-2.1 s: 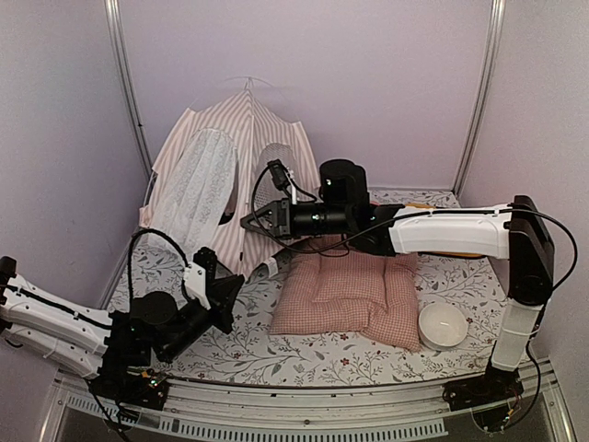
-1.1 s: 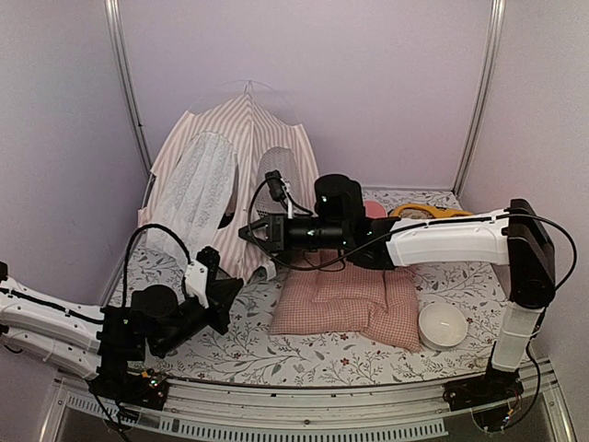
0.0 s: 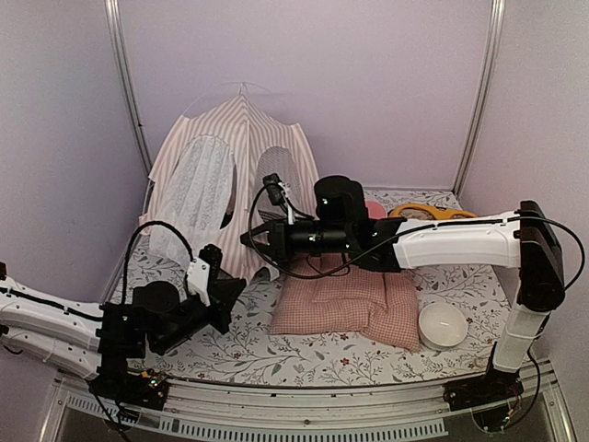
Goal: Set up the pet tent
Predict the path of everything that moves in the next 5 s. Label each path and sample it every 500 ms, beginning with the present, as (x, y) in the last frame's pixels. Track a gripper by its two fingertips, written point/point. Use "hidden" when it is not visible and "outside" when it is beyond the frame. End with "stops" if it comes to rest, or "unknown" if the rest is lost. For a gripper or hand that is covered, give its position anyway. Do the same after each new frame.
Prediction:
pink striped pet tent: (228, 191) (234, 187) (239, 191) (241, 203) (239, 211) (238, 213) (237, 205) (203, 173) (178, 176) (179, 217) (182, 230)
robot's left gripper: (245, 284)/(245, 284) (245, 279)/(246, 279) (217, 238)/(233, 245) (151, 141)/(173, 138) (150, 151)/(168, 150) (162, 174)/(176, 174) (165, 172)/(165, 172) (125, 147)/(126, 147) (115, 150)/(116, 150) (120, 200)/(121, 200) (93, 178)/(130, 179)
robot's right gripper: (245, 237)/(245, 237) (244, 235)/(244, 235) (252, 242)/(252, 242) (262, 270)/(262, 270) (270, 278)/(270, 278) (272, 281)/(272, 281) (269, 274)/(270, 272) (261, 236)/(280, 219) (296, 195)/(320, 191) (296, 208)/(320, 206) (302, 217)/(327, 215)

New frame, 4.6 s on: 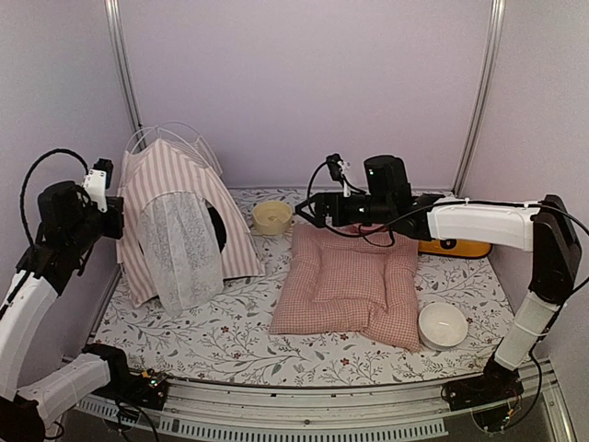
pink checkered cushion: (350, 285) (350, 285) (350, 285) (350, 285) (350, 285) (350, 285) (350, 286) (347, 279) (356, 266) (374, 279) (367, 309)
robot's left gripper: (120, 200)/(122, 200) (88, 169)/(125, 168) (134, 153)/(167, 158) (237, 173)/(270, 189) (269, 236)/(299, 247) (284, 255)/(312, 263) (301, 269)/(317, 271) (311, 258)/(311, 258) (325, 255)/(326, 255) (347, 287)/(347, 287) (341, 302)/(352, 305)
robot's right gripper: (297, 210)/(322, 207) (305, 221)/(330, 219) (330, 212)/(357, 213) (371, 227)/(398, 236) (394, 246)/(419, 263) (399, 253)/(424, 271) (388, 261)/(403, 272) (385, 248)/(386, 248) (364, 216)/(366, 217) (352, 247)/(353, 247) (343, 272)/(352, 273)

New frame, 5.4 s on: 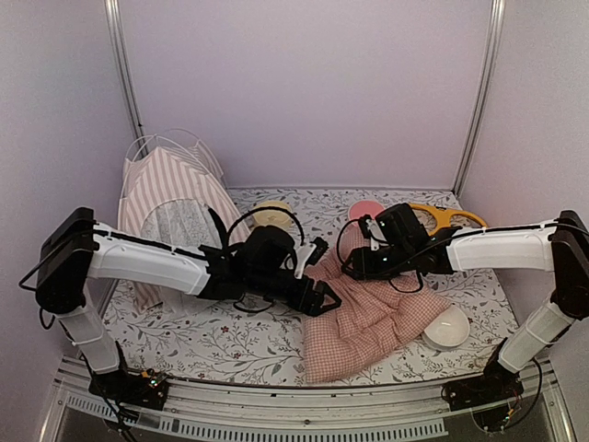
pink checkered cushion: (364, 310) (345, 314) (345, 320) (350, 322) (350, 323) (348, 319) (343, 319) (345, 322) (346, 318) (344, 310) (337, 288)
robot's left gripper: (318, 293)/(340, 302) (296, 290)/(319, 301) (314, 314)/(315, 314) (320, 313)/(320, 313) (317, 311)/(321, 313) (300, 297)/(314, 305) (275, 294)/(283, 296) (294, 288)/(299, 289) (299, 282)/(304, 284) (268, 265)/(283, 267) (190, 298)/(221, 294)
robot's right gripper: (341, 271)/(357, 271) (336, 273)/(362, 273) (313, 281)/(342, 277) (304, 294)/(327, 288) (311, 299)/(312, 298) (315, 293)/(315, 293) (313, 293)/(313, 293) (298, 296)/(314, 292) (299, 299)/(315, 293) (310, 291)/(311, 291) (317, 261)/(318, 261)

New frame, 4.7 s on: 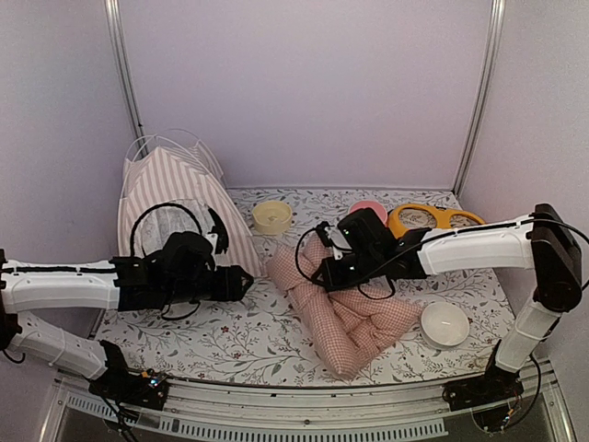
pink striped pet tent: (182, 231) (182, 231) (182, 231) (188, 231) (202, 232) (215, 240) (225, 252) (228, 255) (233, 255) (243, 246) (252, 239)
pink checkered cushion: (341, 306) (334, 283) (329, 273) (338, 261) (355, 262) (348, 282) (324, 288) (316, 286) (312, 286) (321, 283) (329, 282)
robot's left gripper: (229, 279)/(252, 279) (171, 308)/(206, 299) (169, 306)/(201, 295) (224, 284)/(224, 284) (298, 230)/(298, 230) (302, 181)/(302, 181) (316, 169)/(316, 169) (321, 175)/(321, 175) (346, 195)/(346, 195) (356, 212)/(356, 212) (377, 226)/(377, 226)
robot's right gripper: (314, 280)/(315, 279) (315, 253)/(316, 253) (317, 246)/(318, 246) (323, 239)/(324, 239) (351, 232)/(352, 231) (334, 270)/(334, 269) (299, 261)/(300, 261) (288, 267)/(289, 267) (260, 257)/(260, 256) (257, 258)/(258, 258) (292, 247)/(293, 247)

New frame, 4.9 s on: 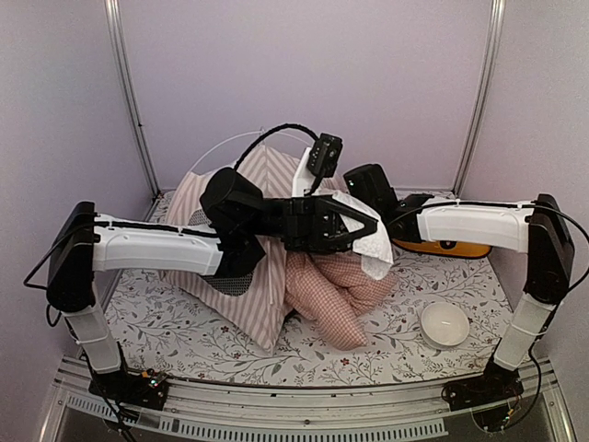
pink checkered cushion: (329, 281) (329, 288) (328, 295) (328, 302) (322, 306) (316, 309) (315, 303) (314, 294) (311, 291) (310, 285) (309, 284)
robot's left gripper: (377, 224)/(377, 224) (366, 243)/(366, 243) (316, 204)/(316, 204) (308, 208)/(308, 208) (305, 218)/(305, 218) (306, 219)/(306, 218) (312, 221)/(312, 221) (327, 221)/(327, 221) (325, 207)/(325, 207) (282, 179)/(282, 179) (243, 191)/(244, 191)
robot's right gripper: (291, 247)/(291, 247) (286, 252)/(295, 256) (280, 266)/(302, 268) (298, 268)/(320, 265) (309, 265)/(334, 261) (336, 280)/(365, 275) (349, 298)/(357, 297) (332, 234)/(332, 234) (336, 246)/(342, 247) (339, 244)/(356, 245) (342, 257)/(359, 257)

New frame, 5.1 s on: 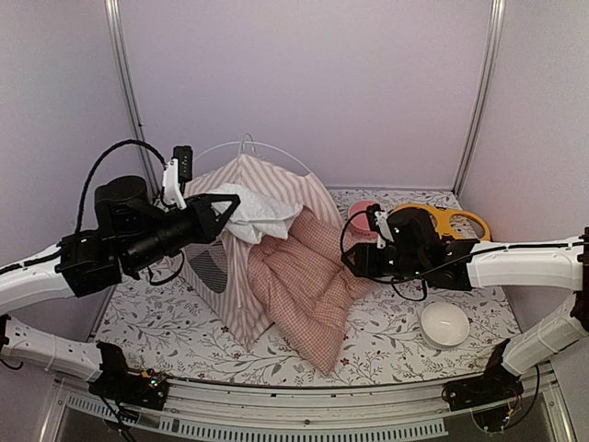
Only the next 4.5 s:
pink striped pet tent: (250, 242) (250, 241) (250, 239) (249, 238) (248, 237) (242, 228) (236, 221) (237, 220) stops
pink checkered cushion: (308, 284) (306, 282) (306, 280) (306, 277) (306, 273) (305, 252) (303, 235) (299, 239) (295, 243) (293, 245)
robot's left gripper: (237, 199)/(237, 199) (237, 210)/(240, 210) (237, 218)/(243, 217) (241, 219)/(242, 219) (245, 221)/(245, 221) (254, 228)/(254, 228) (243, 215)/(244, 215) (200, 203)/(203, 202) (214, 201)/(225, 199) (228, 203)/(229, 203)
robot's right gripper: (342, 258)/(359, 258) (342, 260)/(359, 259) (342, 263)/(361, 262) (304, 300)/(335, 280) (287, 330)/(310, 312) (286, 264)/(286, 264) (274, 236)/(274, 236) (273, 253)/(274, 253) stops

